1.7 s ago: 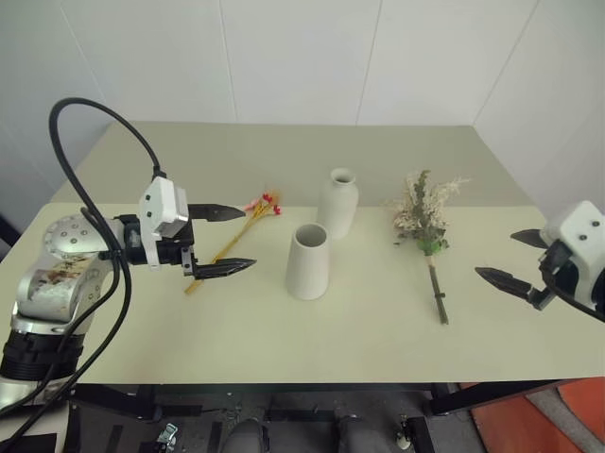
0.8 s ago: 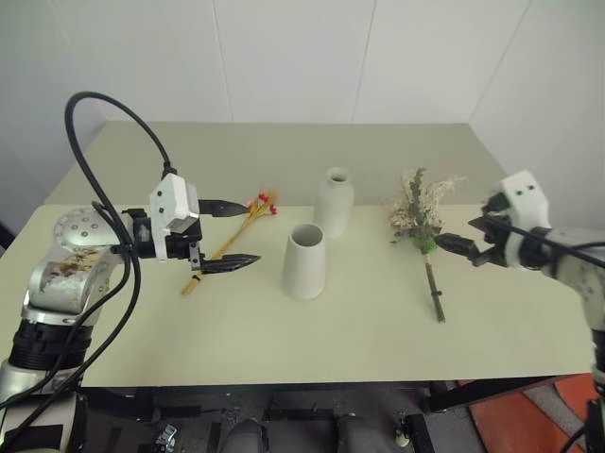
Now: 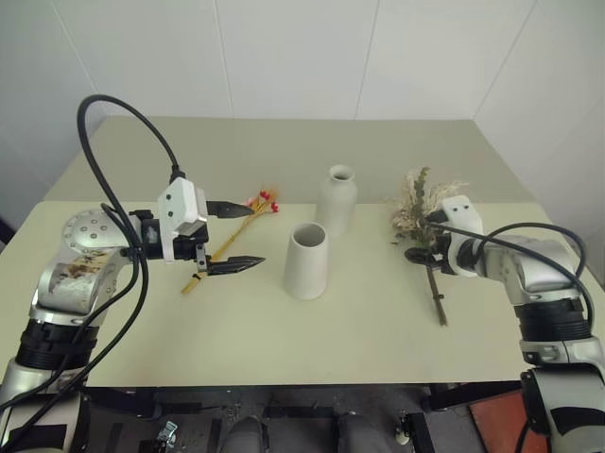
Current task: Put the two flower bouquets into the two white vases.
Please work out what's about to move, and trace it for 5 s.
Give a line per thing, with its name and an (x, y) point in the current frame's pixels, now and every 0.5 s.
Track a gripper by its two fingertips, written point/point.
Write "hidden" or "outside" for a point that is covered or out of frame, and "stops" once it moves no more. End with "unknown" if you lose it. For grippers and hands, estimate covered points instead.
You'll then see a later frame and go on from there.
bouquet of pink roses and pale foliage: (425, 228) (427, 231) (427, 232) (425, 233) (422, 231) (415, 205) (405, 118) (391, 41) (368, 63) (363, 80) (360, 102)
yellow wheat bouquet with red flowers: (239, 230) (240, 230) (240, 230) (239, 230) (239, 230) (236, 231) (232, 232) (229, 233) stops
left gripper: (255, 212)/(266, 259) (255, 214)/(265, 260) (255, 213)/(265, 260) (256, 212)/(266, 259) (255, 214)/(266, 260) (254, 215)/(266, 261) (244, 211)/(258, 257) (224, 206)/(242, 251) (215, 205)/(234, 250) (217, 205)/(236, 250) (221, 204)/(239, 249)
right gripper: (425, 219)/(405, 254) (438, 215)/(424, 245) (443, 219)/(433, 248) (437, 233)/(425, 264) (430, 234)/(422, 265) (425, 213)/(418, 235) (409, 139)/(401, 146) (382, 64)/(373, 60) (357, 90)/(347, 87) (349, 114)/(322, 114) (347, 136)/(311, 138)

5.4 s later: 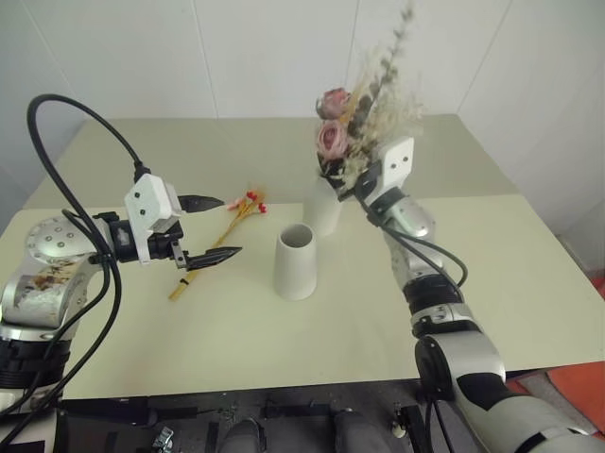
bouquet of pink roses and pale foliage: (361, 127) (369, 132) (373, 134) (375, 132) (381, 132) stops
yellow wheat bouquet with red flowers: (227, 234) (231, 232) (237, 231) (239, 231) (236, 212) (228, 103) (242, 52) (270, 76) (291, 111) (285, 177) (285, 179)
left gripper: (225, 203)/(243, 247) (212, 201)/(240, 232) (197, 212)/(237, 223) (207, 237)/(242, 248) (213, 220)/(230, 228) (225, 115)/(232, 119) (250, 71)/(256, 73) (279, 101)/(285, 103) (302, 137)/(307, 145) (307, 167)/(319, 200) (238, 184)/(255, 217)
right gripper: (352, 151)/(318, 153) (376, 154)/(343, 176) (396, 180)/(367, 210) (417, 198)/(387, 222) (432, 197)/(400, 220) (452, 215)/(421, 244) (465, 230)/(434, 263) (474, 232)/(439, 263) (481, 227)/(444, 257) (462, 242)/(434, 275) (473, 236)/(444, 269)

